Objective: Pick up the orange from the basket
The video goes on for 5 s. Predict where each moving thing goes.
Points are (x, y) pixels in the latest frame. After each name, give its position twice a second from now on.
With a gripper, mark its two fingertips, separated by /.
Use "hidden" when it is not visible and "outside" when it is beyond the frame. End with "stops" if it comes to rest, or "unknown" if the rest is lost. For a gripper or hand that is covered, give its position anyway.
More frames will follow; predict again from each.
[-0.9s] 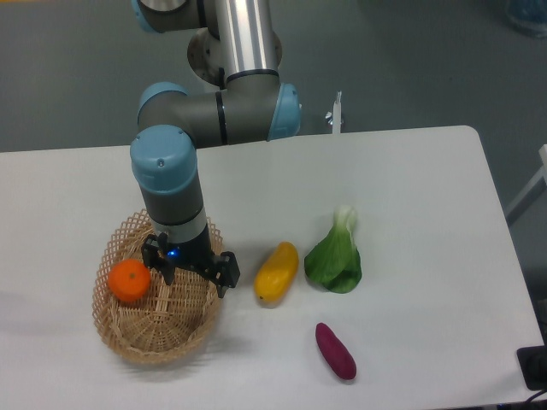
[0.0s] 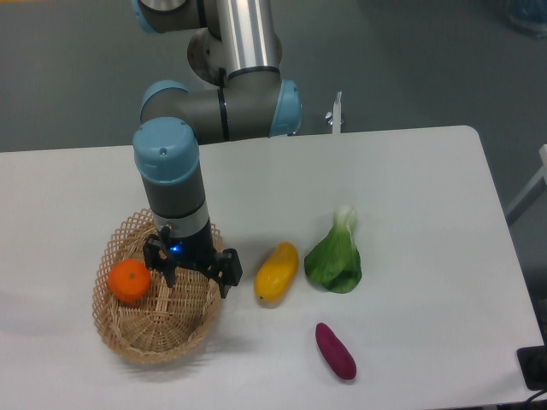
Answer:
round orange fruit: (129, 280) (129, 280) (129, 280) (129, 280) (129, 280) (129, 281) (130, 282) (132, 283) (134, 285) (168, 283) (284, 267)
gripper: (223, 295)/(174, 284) (216, 289)/(166, 283) (179, 279)/(130, 269) (155, 275)/(107, 267) (154, 280)/(106, 272) (160, 281)/(112, 274) (161, 283)/(113, 276) (158, 284)/(111, 277) (153, 282)/(118, 277) (167, 285)/(134, 281) (258, 277)/(222, 274)

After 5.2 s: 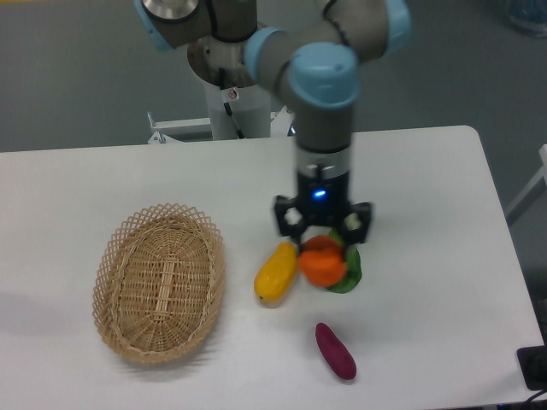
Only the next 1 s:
round orange fruit: (322, 261) (394, 231) (401, 228)
gripper: (315, 263)/(278, 260) (418, 228)/(379, 224) (421, 225)/(382, 222)

